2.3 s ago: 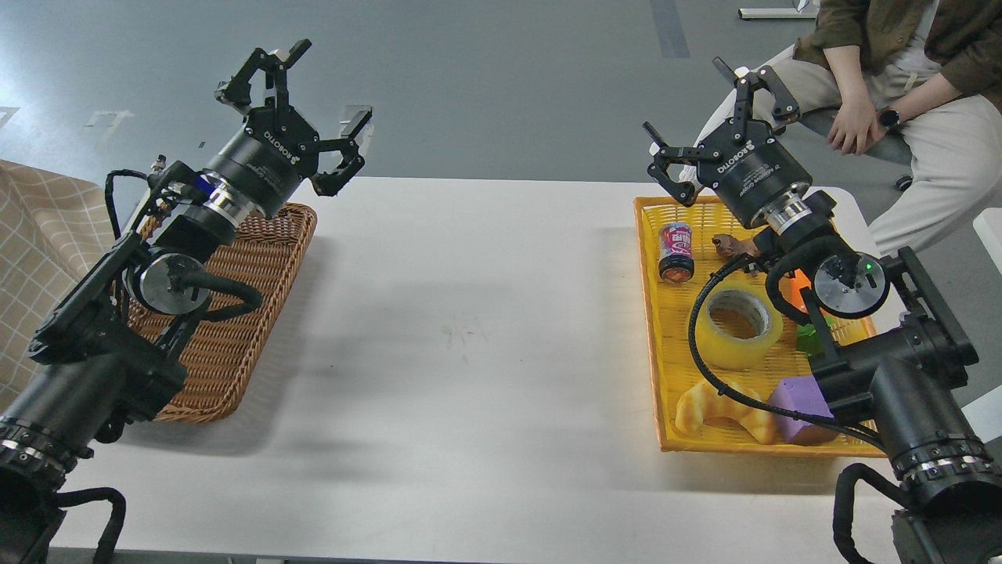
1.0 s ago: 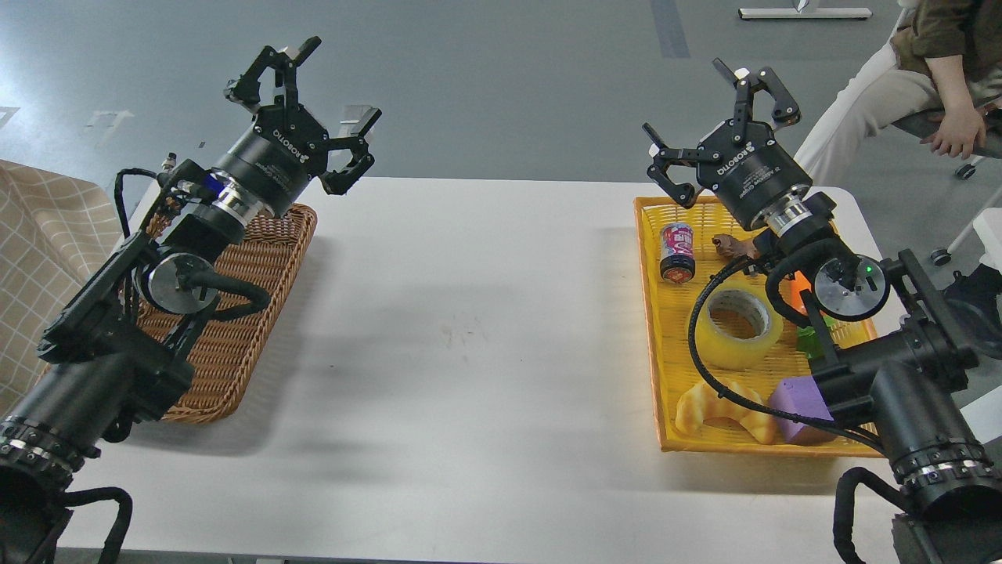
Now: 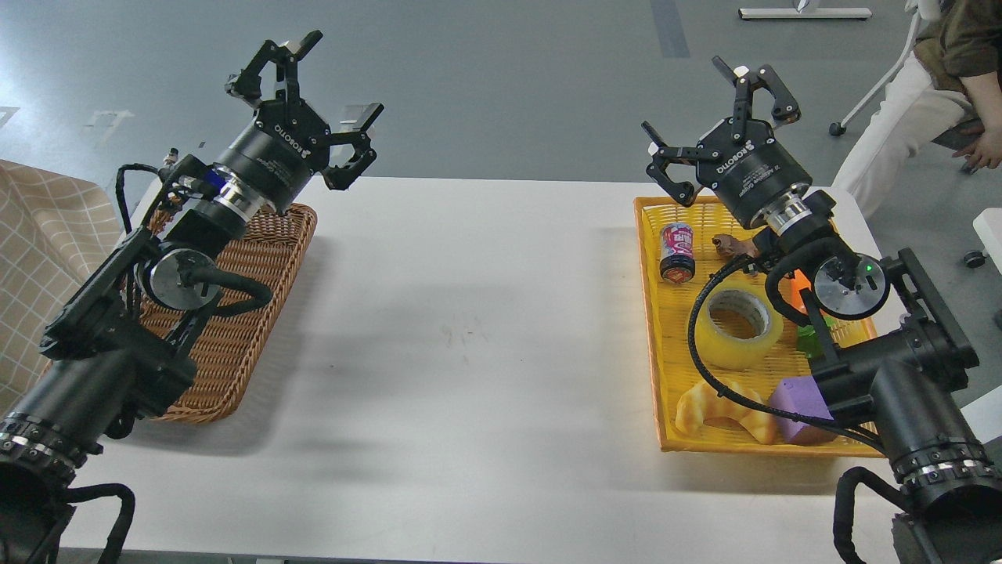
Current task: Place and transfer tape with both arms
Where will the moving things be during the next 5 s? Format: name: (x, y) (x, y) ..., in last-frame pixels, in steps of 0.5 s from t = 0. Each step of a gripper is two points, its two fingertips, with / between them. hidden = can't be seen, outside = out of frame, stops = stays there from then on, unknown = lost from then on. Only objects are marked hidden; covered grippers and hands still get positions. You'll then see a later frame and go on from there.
robot's right gripper: (717, 60)/(651, 118) (717, 61)/(651, 119) (716, 60)/(651, 118) (708, 55)/(643, 116) (706, 52)/(641, 113) (715, 48)/(653, 116) (713, 73)/(697, 147) (705, 160)/(735, 204) (731, 225)/(772, 259) (755, 238)/(810, 255) (764, 266)/(825, 272)

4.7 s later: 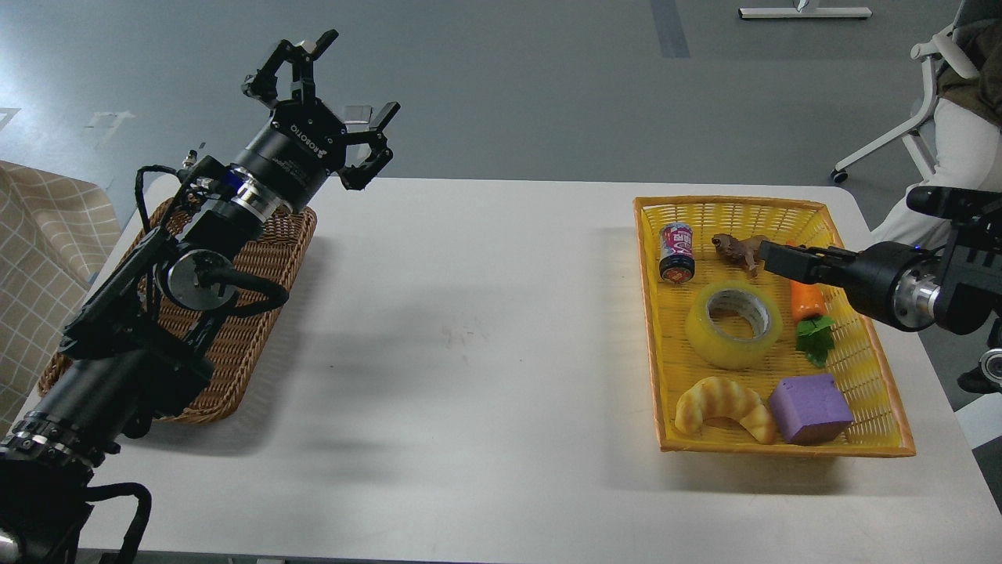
yellow tape roll: (734, 324) (734, 324) (734, 324) (734, 324) (730, 320) (717, 291) (692, 242) (605, 203) (520, 259) (483, 298) (503, 307)
robot's right gripper: (761, 249)/(821, 256) (768, 268)/(829, 273) (747, 301)/(805, 300) (750, 308)/(793, 307) (755, 309)/(771, 309) (746, 285)/(746, 285) (739, 214)/(739, 214) (637, 189)/(637, 189) (546, 241)/(546, 241) (510, 280)/(510, 280) (530, 290)/(530, 290)

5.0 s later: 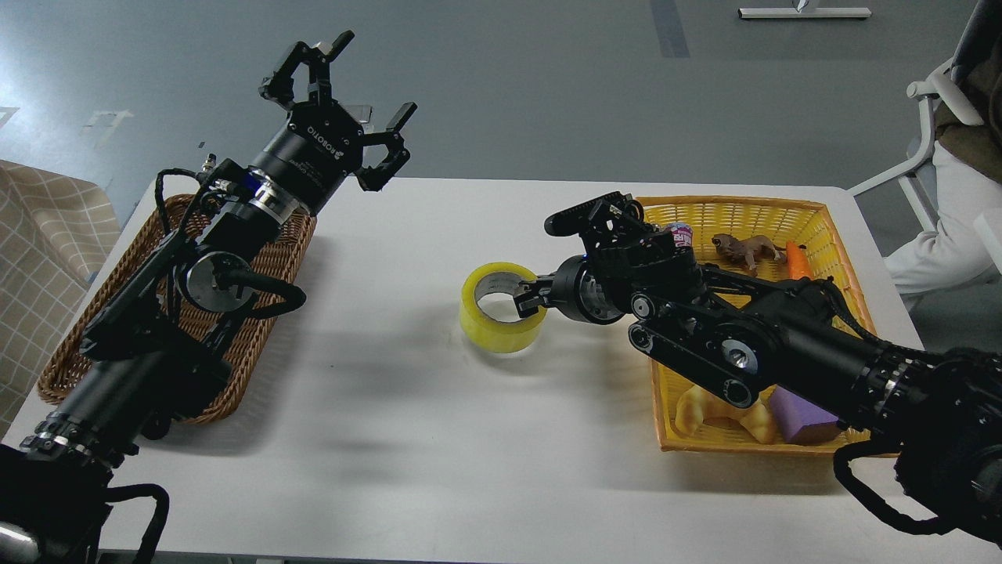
yellow tape roll: (503, 307) (509, 316) (510, 321) stops
robot's left gripper: (348, 36)/(407, 101) (352, 38)/(411, 102) (356, 41)/(414, 105) (356, 40)/(415, 104) (356, 37)/(415, 101) (356, 39)/(414, 103) (354, 45)/(410, 109) (359, 56)/(411, 120) (363, 56)/(414, 121) (365, 60)/(415, 125) (431, 86)/(425, 141)
robot's right gripper: (529, 290)/(529, 290) (533, 299)/(533, 299) (534, 302)/(534, 302) (530, 306)/(546, 299) (513, 317)/(564, 296) (485, 286)/(540, 261) (567, 169)/(624, 172) (742, 28)/(721, 103) outside/(731, 56) (774, 5)/(693, 72) (778, 56)/(703, 121)

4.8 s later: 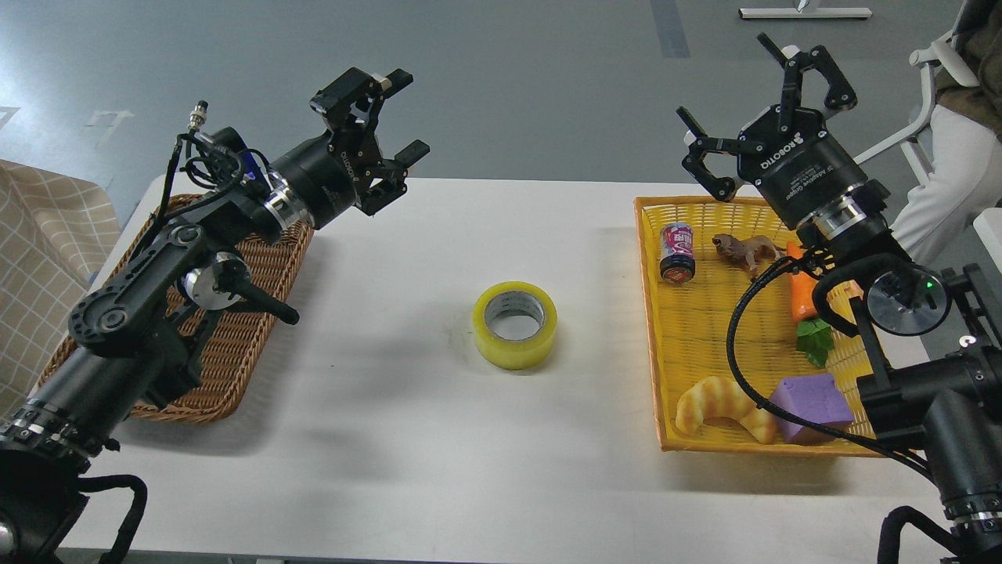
yellow tape roll: (515, 324) (515, 324) (515, 324) (515, 324) (515, 324) (515, 324) (515, 324) (457, 272) (399, 219) (306, 200) (195, 232)
robot's left gripper: (408, 77)/(423, 141) (496, 131)/(455, 151) (528, 265)/(481, 234) (505, 281)/(459, 246) (524, 295)/(482, 264) (513, 302)/(476, 277) (497, 300)/(480, 288) (490, 301)/(490, 301) (414, 194)/(414, 194) (265, 157)/(265, 157) (162, 213)/(162, 213)
robot's right gripper: (764, 38)/(688, 104) (826, 94)/(753, 156) (855, 122)/(780, 179) (853, 138)/(779, 193) (852, 142)/(779, 197) (850, 145)/(777, 199) (848, 151)/(776, 205) (849, 153)/(777, 206) (842, 152)/(770, 205) (829, 151)/(757, 203) (814, 152)/(743, 204)

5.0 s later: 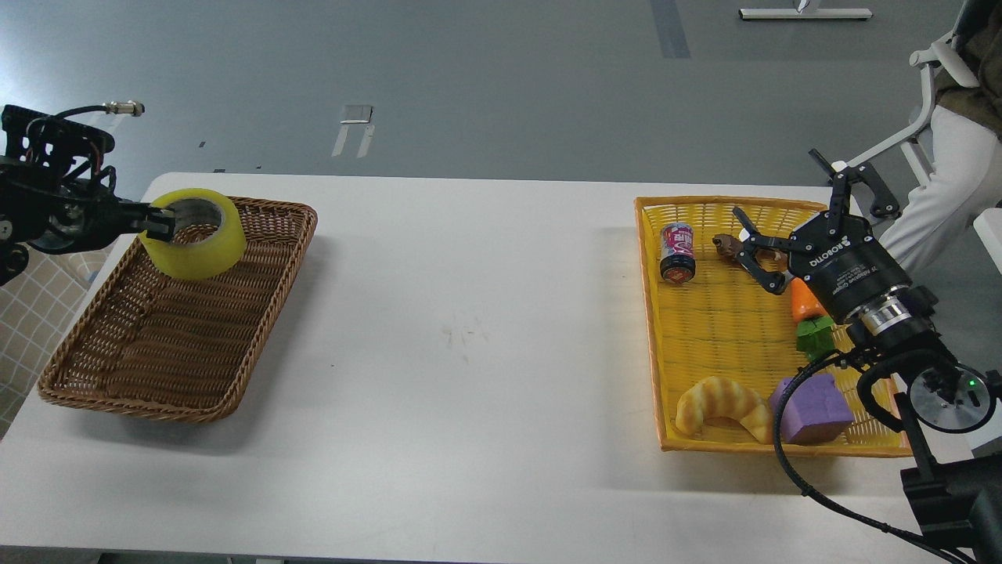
yellow tape roll: (194, 233) (194, 276) (202, 289) stops
robot's left gripper: (162, 215)/(162, 215) (152, 270)/(152, 270) (173, 276)/(173, 276) (196, 272)/(140, 269) (199, 168)/(143, 182) outside/(267, 60) outside/(385, 17) outside/(432, 66) outside/(425, 64) (352, 15)/(407, 83) outside/(407, 68)
robot's right gripper: (814, 152)/(743, 204) (813, 154)/(742, 206) (813, 156)/(742, 208) (813, 158)/(742, 209) (813, 152)/(742, 204) (820, 111)/(745, 168) (835, 20)/(753, 86) outside/(679, 71) outside/(624, 74) (657, 4)/(599, 79) (668, 3)/(605, 78)

